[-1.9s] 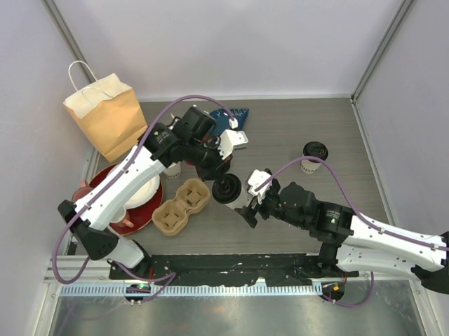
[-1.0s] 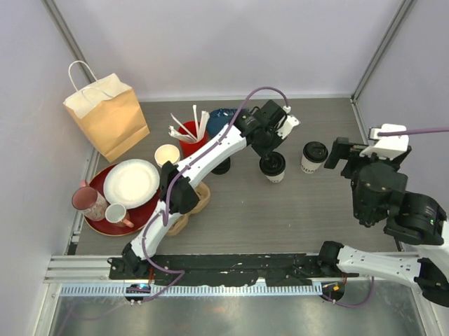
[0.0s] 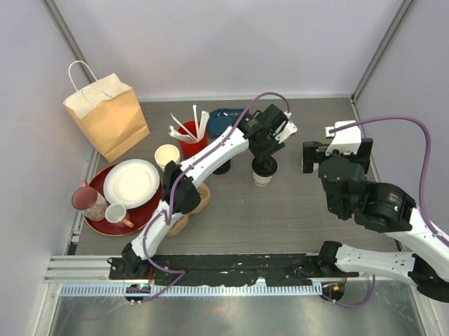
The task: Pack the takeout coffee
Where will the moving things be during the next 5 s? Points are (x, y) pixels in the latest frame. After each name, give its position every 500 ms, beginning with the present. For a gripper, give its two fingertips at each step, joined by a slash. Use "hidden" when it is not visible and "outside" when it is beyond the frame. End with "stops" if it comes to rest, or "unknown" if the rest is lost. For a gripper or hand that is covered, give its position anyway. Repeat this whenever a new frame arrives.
brown paper bag: (108, 116) (108, 116) (108, 116) (108, 116) (108, 116) (97, 109) (111, 107) (180, 118) (212, 164) (238, 209) (253, 202)
robot's left gripper: (257, 151)/(262, 160) (246, 120)/(259, 137) (130, 108)/(152, 119) (70, 118)/(95, 124) (79, 109)/(98, 116) (91, 115)/(92, 115) (80, 92)/(80, 92) (158, 102)/(158, 102) (194, 170)/(194, 170) (221, 206)/(221, 206) (242, 196)/(242, 197)
robot's right gripper: (311, 148)/(347, 146) (296, 149)/(330, 145) (268, 153)/(297, 145) (260, 167)/(285, 155) (258, 169)/(283, 158) (260, 171)/(285, 160) (268, 167)/(295, 160) (291, 149)/(319, 150) (301, 147)/(328, 149) stops

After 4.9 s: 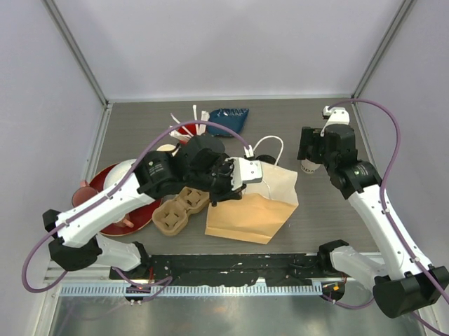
brown pulp cup carrier: (181, 206) (181, 206) (181, 206) (181, 206) (181, 206) (181, 206) (178, 203) (174, 200) (173, 187) (172, 173) (171, 161)
robot's left gripper: (242, 197)/(242, 197) (244, 204)/(244, 204) (233, 171)/(237, 203) (167, 170)/(176, 178) (161, 197)/(169, 205) (166, 200)/(170, 204) (167, 201)/(167, 201) (165, 194)/(165, 194) (153, 161)/(154, 161) (160, 153)/(160, 153) (162, 155)/(162, 155)
robot's right gripper: (303, 147)/(331, 148) (304, 148)/(332, 149) (303, 148)/(331, 148) (300, 145)/(328, 144) (298, 153)/(325, 149) (297, 154)/(324, 150) (297, 154)/(323, 150) (298, 155)/(325, 151) (303, 112)/(322, 108) (182, 141)/(200, 118) (178, 152)/(189, 134)

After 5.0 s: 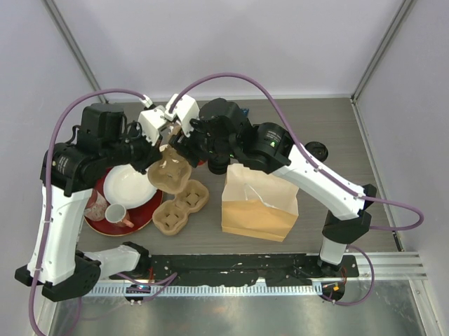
brown paper bag: (260, 202) (260, 202) (260, 202) (260, 202) (260, 202) (260, 202) (260, 202) (260, 202) (259, 202) (248, 197) (244, 195)
brown pulp cup carrier: (171, 161) (170, 164) (169, 170) (174, 170) (177, 168) (192, 158) (279, 113) (297, 110) (296, 111) (280, 127) (267, 149)
robot's left gripper: (162, 155)/(162, 155) (160, 156)/(161, 157) (159, 162)/(159, 163) (163, 164)/(163, 164) (165, 163)/(165, 163) (158, 148)/(175, 166) (205, 154)/(211, 168) (243, 152)/(245, 172) (243, 168)/(243, 169) (214, 172)/(214, 172) (217, 174)/(218, 174)
robot's right gripper: (178, 152)/(189, 134) (171, 161)/(181, 142) (175, 162)/(185, 144) (180, 167)/(189, 150) (178, 160)/(180, 156) (196, 148)/(196, 147) (283, 105)/(284, 105) (306, 103)/(307, 102) (306, 104)/(307, 104) (287, 113)/(288, 112) (264, 145)/(265, 145)

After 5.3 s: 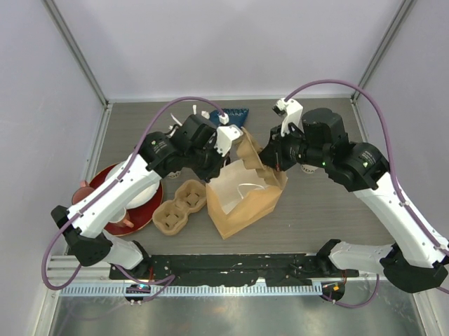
brown pulp cup carrier: (262, 161) (253, 178) (248, 175) (244, 187) (245, 198) (245, 203) (247, 206) (247, 208) stops
robot's left gripper: (219, 174)/(219, 174) (220, 173)/(221, 173) (223, 176)/(223, 176) (221, 173)/(221, 173) (221, 166)/(221, 166) (223, 162)/(223, 162) (220, 159)/(221, 159) (224, 160)/(225, 161) (223, 170)/(223, 171) stops
robot's right gripper: (258, 157)/(259, 157) (255, 170)/(255, 170) (251, 167)/(251, 167) (247, 179)/(248, 178) (247, 195)/(247, 194) (245, 201)/(246, 201) (251, 209)/(252, 209) (257, 210)/(257, 209) (255, 214)/(256, 214) (258, 217)/(259, 216) (254, 218)/(254, 218)

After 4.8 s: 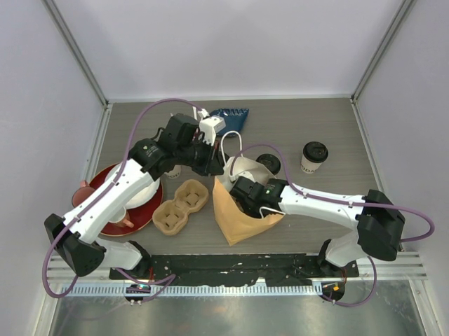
robot's left gripper: (223, 171)/(223, 171) (223, 171)/(223, 171) (222, 172)/(223, 172) (221, 172)/(221, 173) (219, 173)/(219, 173) (217, 174)/(217, 174) (212, 177)/(212, 177) stops
robot's right gripper: (254, 218)/(255, 218) (249, 218)/(253, 216) (244, 219)/(263, 208) (240, 207)/(260, 195) (236, 191)/(256, 177) (241, 150)/(267, 137) (296, 111)/(326, 112) (327, 136)/(343, 139) (323, 144)/(331, 145) (324, 148)/(329, 149) (325, 150)/(326, 150)

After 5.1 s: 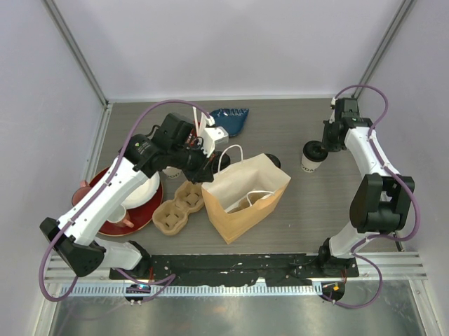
white coffee cup with black lid: (314, 156) (321, 135) (287, 133) (264, 169) (253, 175) (251, 186) (249, 192) (252, 197) (250, 202) stops
robot's left gripper: (213, 179)/(213, 179) (213, 179)/(213, 179) (212, 178)/(213, 178) (212, 176)/(213, 177) (214, 178)/(214, 178) (215, 179)/(215, 179) (215, 175)/(215, 175) (213, 171)/(213, 171) (222, 170)/(232, 181) (232, 164)/(232, 164) (225, 159)/(225, 160)
robot's right gripper: (326, 150)/(326, 150) (335, 131)/(335, 131) (307, 126)/(307, 126) (282, 156)/(283, 156) (262, 162)/(262, 162) (261, 175)/(262, 175) (261, 182)/(261, 181) (263, 190)/(264, 189) (260, 194)/(261, 194) stops

